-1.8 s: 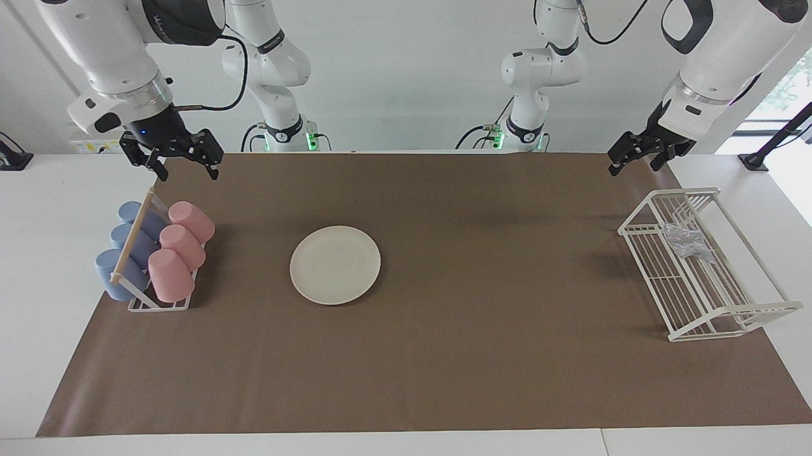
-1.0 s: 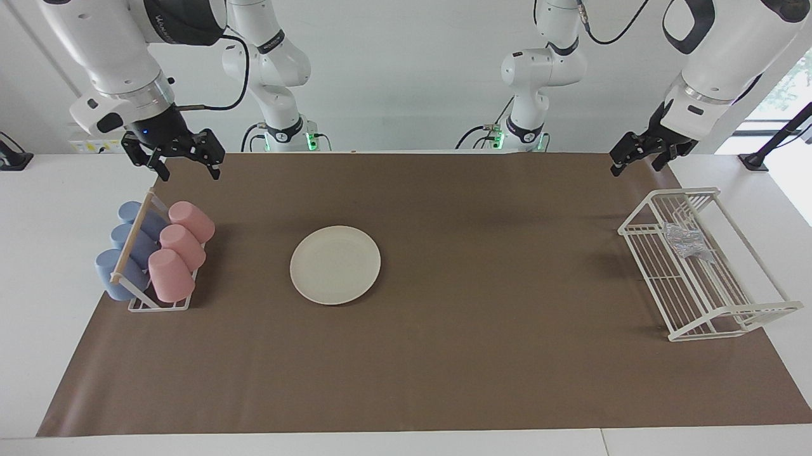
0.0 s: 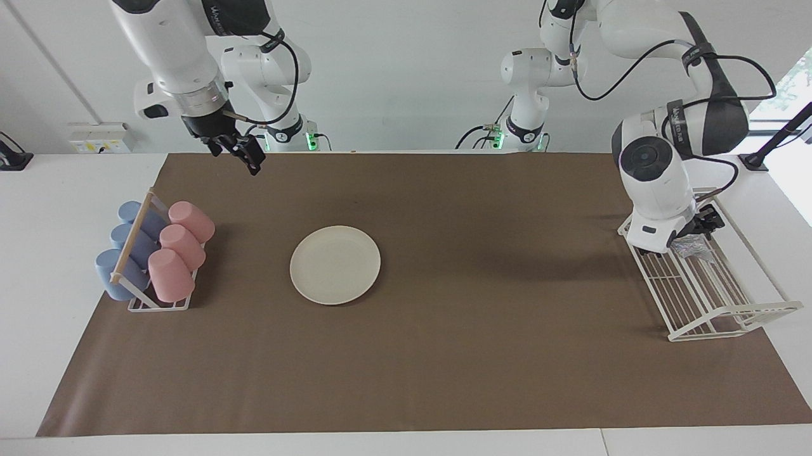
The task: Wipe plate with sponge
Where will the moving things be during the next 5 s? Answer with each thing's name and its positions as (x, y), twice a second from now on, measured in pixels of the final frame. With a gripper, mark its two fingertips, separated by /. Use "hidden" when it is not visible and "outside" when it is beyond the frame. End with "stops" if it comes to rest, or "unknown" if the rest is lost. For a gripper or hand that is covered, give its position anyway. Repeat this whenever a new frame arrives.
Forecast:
silvery mesh sponge: (689, 242) (689, 242) (689, 242) (689, 242) hidden (610, 213) (532, 180) (493, 172) (474, 172) (462, 172) (464, 171)
robot's left gripper: (662, 254)/(707, 238) (669, 262)/(714, 245) (680, 258)/(695, 251) (691, 255)/(694, 254) (678, 235)/(680, 234) (613, 217)/(614, 216) (545, 190)/(545, 190) (503, 179)/(502, 180) (476, 183)/(475, 183) stops
robot's right gripper: (225, 152)/(260, 171) (279, 131)/(305, 157) (291, 140)/(310, 168) (317, 155)/(326, 183) (338, 147)/(341, 177) (347, 143)/(350, 172) (397, 155)/(402, 186) (429, 160)/(436, 190) (447, 159)/(454, 188) (450, 156)/(457, 184) (453, 167)/(457, 179)

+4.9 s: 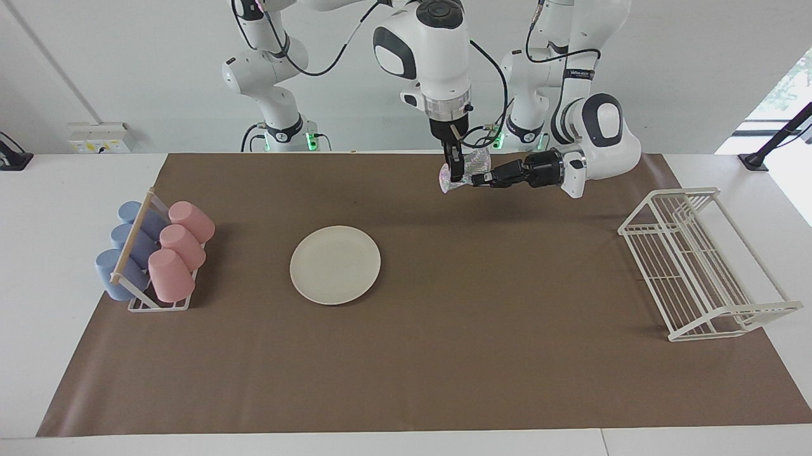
silvery mesh sponge: (464, 171) (464, 170) (462, 171) (450, 177) (381, 225) (363, 237) (343, 248) (335, 250) (351, 246) (322, 256) (334, 251)
robot's left gripper: (474, 181)/(474, 181) (473, 180)/(472, 181) (475, 179)/(472, 182) (484, 175)/(476, 187) (492, 187)/(494, 198) (507, 198)/(524, 204) (513, 201)/(533, 205) stops
robot's right gripper: (452, 163)/(457, 181) (455, 173)/(456, 175) (454, 174)/(454, 175) (422, 192)/(423, 193) (361, 240)/(361, 242) (351, 245)/(352, 246) (330, 257)/(331, 258) (320, 260)/(321, 262) (350, 251)/(351, 252) (307, 265)/(308, 266) (326, 260)/(327, 261)

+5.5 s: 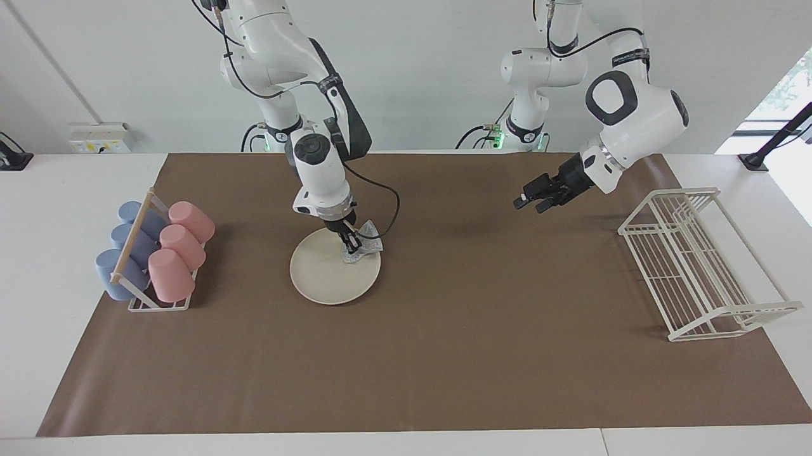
silvery mesh sponge: (363, 242) (372, 217) (391, 157) (421, 152) (422, 154) (420, 157) (420, 157) (420, 158) (426, 168) (457, 191) (519, 206)
robot's left gripper: (517, 206)/(537, 210) (516, 206)/(537, 210) (497, 188)/(505, 198) (482, 154)/(486, 173) (444, 139)/(453, 163) (432, 140)/(443, 163) (429, 151)/(432, 156) (431, 153)/(431, 154) (444, 168)/(445, 169) (478, 191)/(479, 191) (523, 197)/(524, 197)
robot's right gripper: (352, 251)/(353, 253) (360, 225)/(361, 227) (382, 162)/(382, 163) (412, 159)/(413, 161) (411, 161)/(412, 163) (410, 162)/(410, 164) (410, 162)/(410, 164) (406, 158)/(410, 168) (330, 152)/(354, 174) (250, 171)/(287, 182) (238, 178)/(281, 178)

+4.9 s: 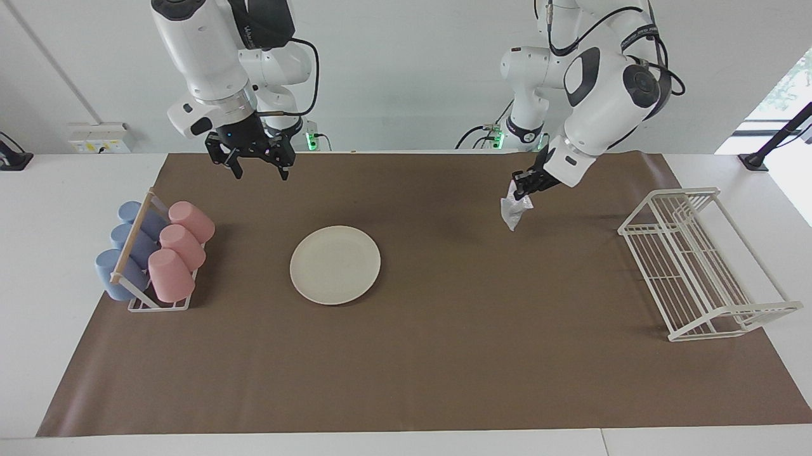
silvery mesh sponge: (515, 205) (545, 211) (633, 210) (676, 215) (693, 239) (696, 247) stops
robot's left gripper: (516, 197)/(517, 196) (570, 199)/(572, 198) (624, 200)/(626, 199) (670, 215)/(672, 214) (684, 240)/(685, 239) (682, 244)/(684, 243) (675, 250)/(693, 240) (657, 256)/(694, 235) (652, 231)/(691, 208) (640, 173)/(679, 158) (615, 162)/(653, 155)
robot's right gripper: (242, 177)/(284, 178) (214, 184)/(260, 180) (196, 188)/(241, 185) (182, 187)/(227, 185) (177, 186)/(222, 185) stops

